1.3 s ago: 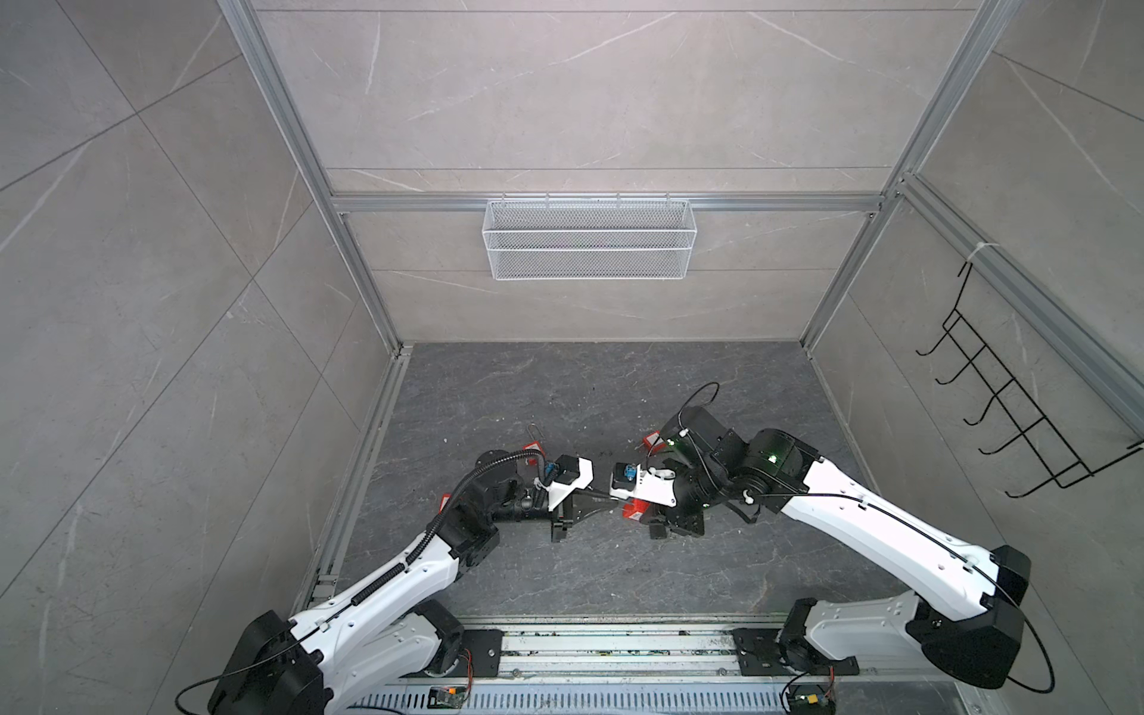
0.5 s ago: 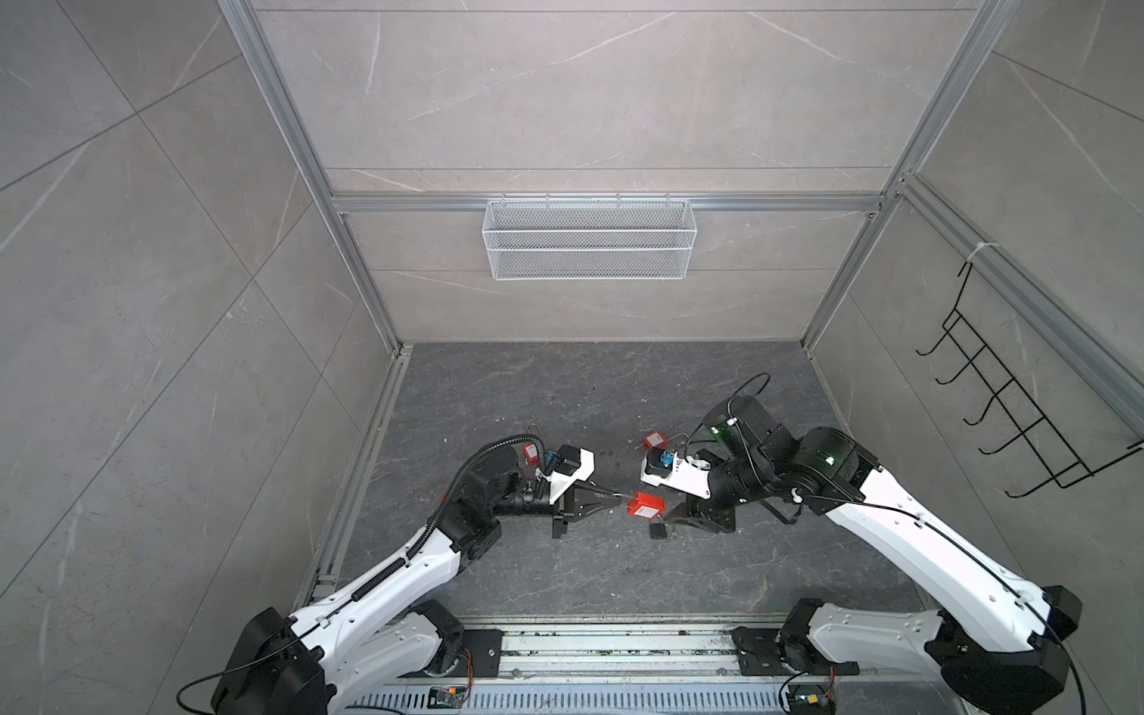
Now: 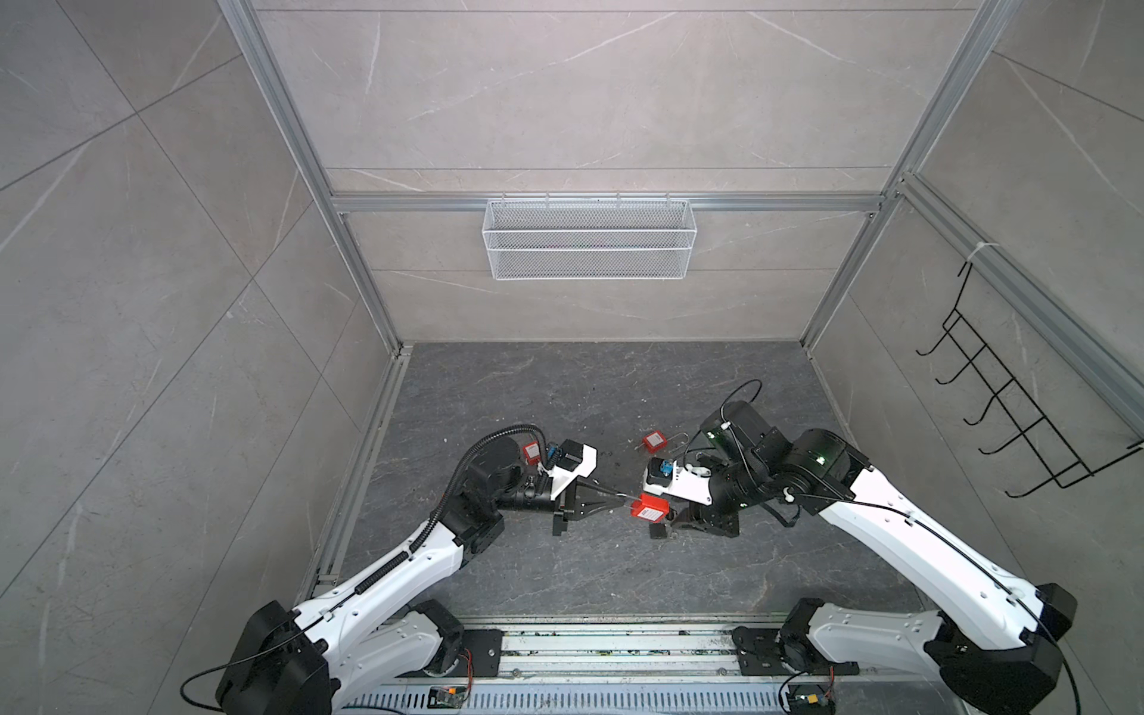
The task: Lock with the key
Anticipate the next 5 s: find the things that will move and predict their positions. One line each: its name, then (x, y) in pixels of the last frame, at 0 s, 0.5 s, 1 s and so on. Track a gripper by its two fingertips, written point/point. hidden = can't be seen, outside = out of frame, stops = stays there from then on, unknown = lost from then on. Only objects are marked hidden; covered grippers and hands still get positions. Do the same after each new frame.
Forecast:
red padlock: (645, 506) (646, 506) (646, 506) (647, 506) (645, 508) (643, 510) (636, 503) (628, 497) (618, 513) (614, 529) (614, 531)
small key for red padlock: (670, 518) (670, 518) (670, 518) (670, 518) (669, 520) (667, 521) (675, 532) (687, 523) (700, 515) (705, 524) (697, 531)
robot's left gripper: (623, 498)/(623, 500) (625, 492)/(625, 493) (625, 495)/(625, 496) (625, 497)/(625, 498) (624, 504)/(624, 505) (619, 500)/(619, 501) (614, 498)/(614, 499) (613, 485)/(613, 486) (601, 503)/(601, 504) (610, 516)/(610, 516) (613, 520)/(613, 521)
robot's right gripper: (675, 525)/(675, 501) (662, 518)/(662, 508) (677, 524)/(677, 503) (670, 522)/(670, 513) (672, 529)/(671, 527) (669, 523)/(668, 522) (678, 532)/(678, 531) (697, 534)/(697, 533) (703, 502)/(704, 502) (701, 507)/(702, 507) (693, 527)/(694, 527)

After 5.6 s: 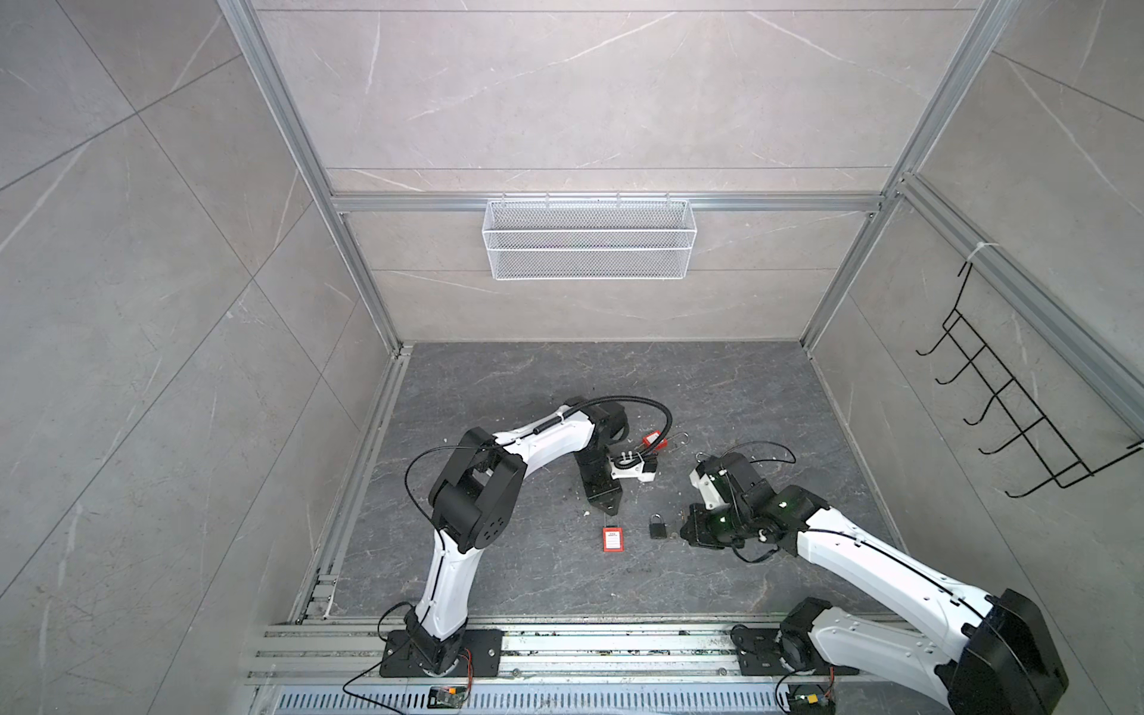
small key for red padlock: (686, 540) (656, 551) (631, 540) stops
robot's left gripper: (610, 506)/(613, 514) (589, 468)/(595, 478) (562, 472)/(572, 482) (558, 466)/(569, 477) (550, 447)/(565, 458) (546, 437)/(571, 447) (552, 431)/(577, 441) stops
robot's right gripper: (682, 534)/(683, 534) (655, 548)/(655, 548) (632, 541)/(632, 541) (623, 540)/(635, 540) (631, 505)/(660, 506) (663, 450)/(699, 463) (678, 441)/(715, 447) (698, 453)/(720, 436) (698, 463)/(716, 448) stops

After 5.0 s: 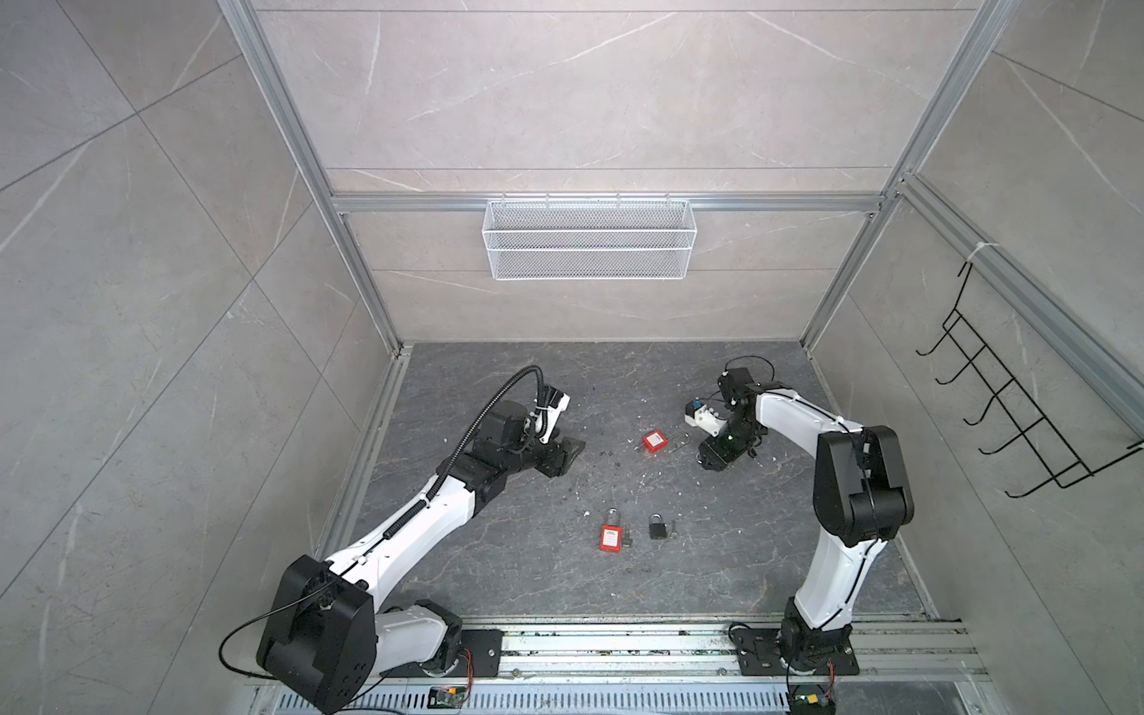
black padlock: (713, 463) (713, 465) (715, 465) (712, 463) (680, 463) (636, 475) (625, 474) stops
robot's left gripper: (559, 432)/(582, 444) (558, 433)/(581, 445) (558, 433)/(581, 446) (561, 434)/(583, 447) (586, 440)/(607, 457) (610, 447)/(629, 463) (614, 455)/(628, 467) (620, 461)/(629, 469) stops
robot's right gripper: (706, 467)/(721, 455) (707, 470)/(721, 458) (711, 470)/(721, 462) (710, 468)/(718, 460) (674, 474)/(678, 461) (645, 490)/(649, 475) (639, 478)/(643, 463) stops

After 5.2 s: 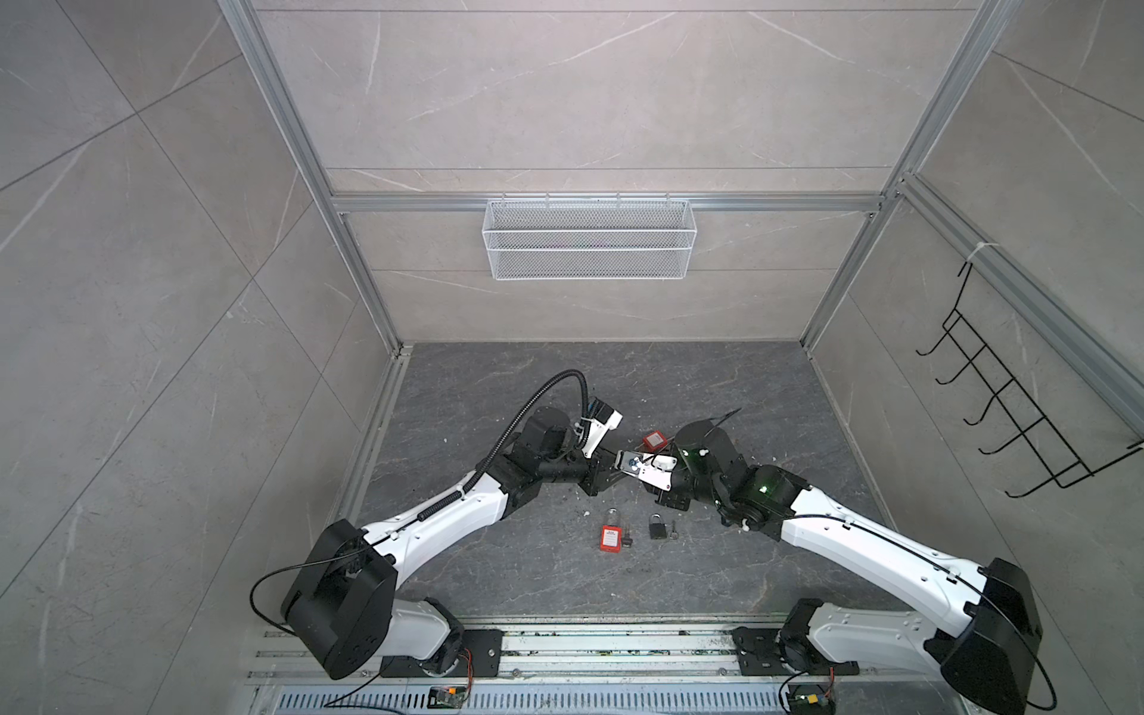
black padlock: (620, 472) (621, 471) (639, 471) (651, 476) (651, 479) (651, 479) (649, 483) (647, 490) (649, 492) (647, 498) (648, 502)
robot's left gripper: (627, 464)/(633, 469) (631, 465)/(632, 466) (636, 469)/(637, 470) (643, 477)/(643, 478) (643, 479)/(644, 480) (644, 478)/(644, 480) (640, 475)/(641, 486) (637, 483)/(637, 494) (639, 488)/(639, 490) (635, 493)/(634, 502) (634, 497)/(634, 498)
robot's right gripper: (640, 475)/(644, 459) (640, 476)/(643, 460) (649, 487)/(655, 456) (668, 495)/(671, 469) (658, 493)/(659, 475) (657, 486)/(657, 477) (657, 493)/(658, 486) (657, 499)/(657, 492) (658, 503)/(658, 496) stops

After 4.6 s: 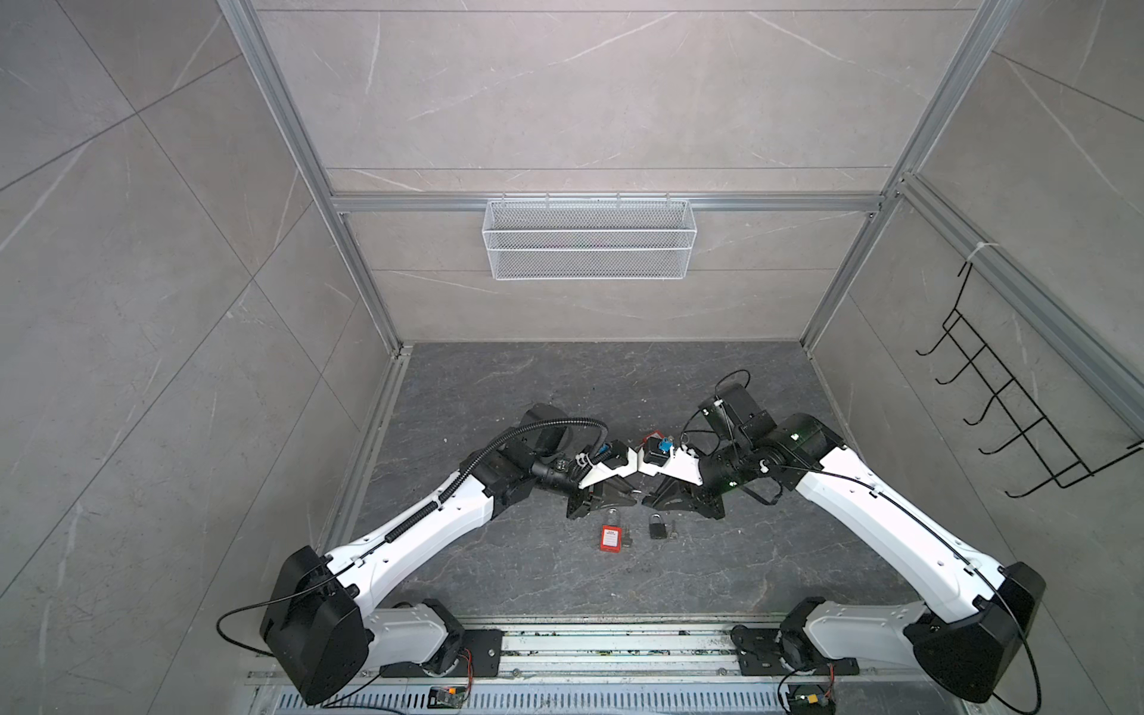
robot's right gripper: (656, 507)/(656, 500) (656, 509)/(656, 503) (658, 515)/(657, 508) (658, 508)/(658, 501) (656, 511)/(655, 504) (652, 509)/(652, 502) (661, 498)/(663, 478) (662, 506)/(662, 493) (658, 506)/(658, 504) (659, 508)/(659, 507) (664, 516)/(664, 516)

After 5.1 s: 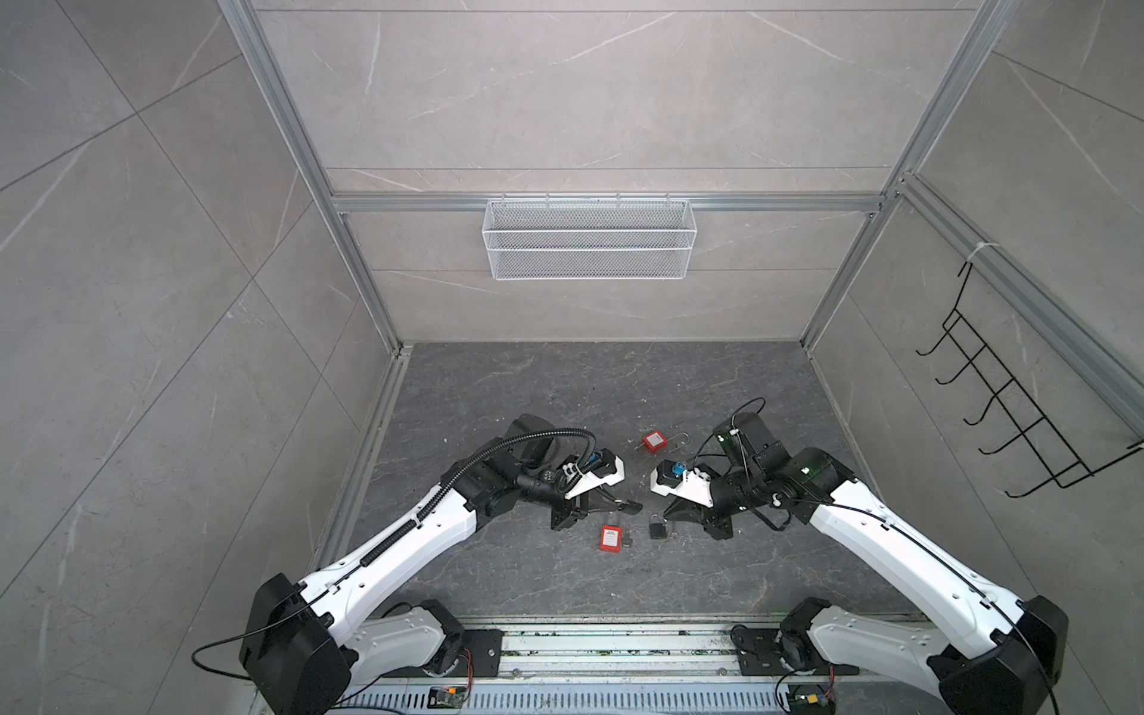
black padlock: (629, 506) (585, 531) (562, 547) (561, 547) (562, 542) stops
small key for black padlock: (661, 517) (663, 509) (657, 505) (654, 505) (657, 507) (650, 521) (607, 534) (581, 542) stops
robot's left gripper: (614, 504)/(614, 505) (569, 526)/(569, 527) (556, 542)/(556, 543) (555, 543)/(555, 544) (559, 535)/(559, 536) (562, 505)/(564, 515) (528, 463)/(537, 470) (505, 467)/(518, 471) (503, 473)/(523, 479) (522, 457)/(543, 460) (539, 448)/(559, 450)
robot's right gripper: (666, 516)/(666, 516) (672, 511)/(672, 511) (660, 503)/(660, 503) (658, 497)/(658, 497) (661, 499)/(661, 498) (656, 516)/(656, 516) (602, 536)/(603, 536) (580, 540)/(580, 540) (579, 537)/(594, 536) (624, 454)/(657, 466) (650, 442)/(677, 464)

